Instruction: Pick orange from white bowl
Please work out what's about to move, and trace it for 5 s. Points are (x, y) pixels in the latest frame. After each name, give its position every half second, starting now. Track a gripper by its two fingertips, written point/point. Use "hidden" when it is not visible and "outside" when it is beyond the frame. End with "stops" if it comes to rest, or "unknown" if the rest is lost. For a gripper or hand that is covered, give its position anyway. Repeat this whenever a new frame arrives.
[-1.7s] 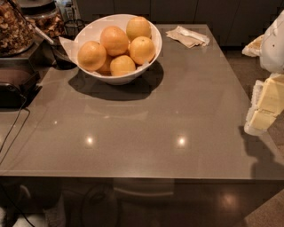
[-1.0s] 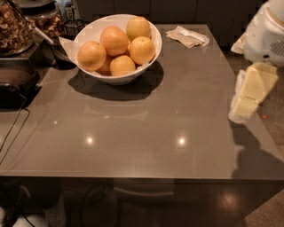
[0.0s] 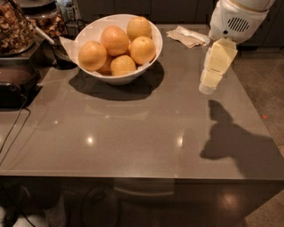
white robot gripper with yellow fingers: (205, 91)/(209, 38) (194, 76)/(197, 25) (182, 59)/(186, 12) (171, 47)/(176, 2) (162, 45)/(168, 1) (147, 38)/(152, 0) (138, 37)/(143, 0) (133, 38)/(136, 2) (128, 42)/(129, 4) (124, 45)/(122, 7) (120, 48)/(118, 11)

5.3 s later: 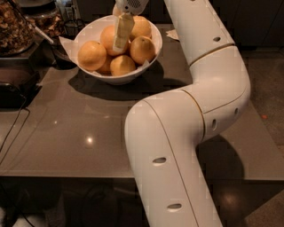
reddish orange: (114, 41) (114, 41) (114, 41) (114, 41) (114, 41) (114, 41) (114, 40) (114, 40) (113, 39) (111, 37) (111, 33)
yellowish orange: (92, 56) (92, 56) (92, 56) (92, 56) (92, 56) (92, 56) (93, 57) (92, 57) (91, 56) (92, 57) (96, 60)
white robot gripper with yellow fingers: (118, 50)/(114, 13) (117, 53)/(114, 20) (117, 56)/(116, 23) (117, 57)/(116, 23) (117, 58)/(117, 23) (117, 57)/(117, 24) (117, 51)/(115, 26) (114, 51)/(113, 26) (113, 51)/(112, 26) (111, 48)/(110, 24) (110, 43)/(109, 20)

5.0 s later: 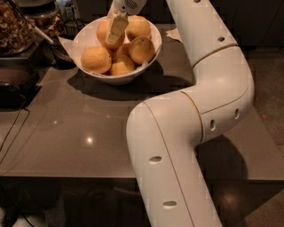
reddish orange: (111, 33) (115, 31) (119, 32) (121, 34) (121, 34) (119, 36) (114, 40) stops
white robot gripper with yellow fingers: (110, 43)/(109, 20) (113, 40)/(112, 19) (115, 40)/(116, 20) (117, 41)/(117, 22) (116, 41)/(117, 21) (117, 42)/(119, 19) (120, 47)/(124, 10) (118, 47)/(122, 11) (115, 47)/(119, 13) (116, 45)/(119, 19) (115, 47)/(118, 23)

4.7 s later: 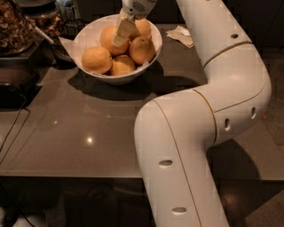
reddish orange: (114, 40) (114, 40) (114, 40) (114, 40) (114, 40) (113, 39) (111, 32) (110, 27) (110, 25) (111, 21) (112, 20)
white robot gripper with yellow fingers: (116, 44)/(119, 21) (115, 48)/(117, 23) (115, 52)/(116, 26) (114, 55)/(115, 27) (114, 55)/(114, 27) (113, 53)/(113, 26) (110, 47)/(110, 20) (109, 43)/(109, 15) (109, 41)/(110, 13) (108, 36)/(110, 10) (108, 35)/(112, 9)

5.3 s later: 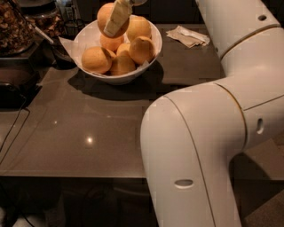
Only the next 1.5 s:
reddish orange: (113, 20) (117, 24) (116, 30) (115, 34)
white robot gripper with yellow fingers: (108, 35)/(113, 9) (111, 39)/(116, 13) (109, 45)/(115, 18) (106, 50)/(114, 21)

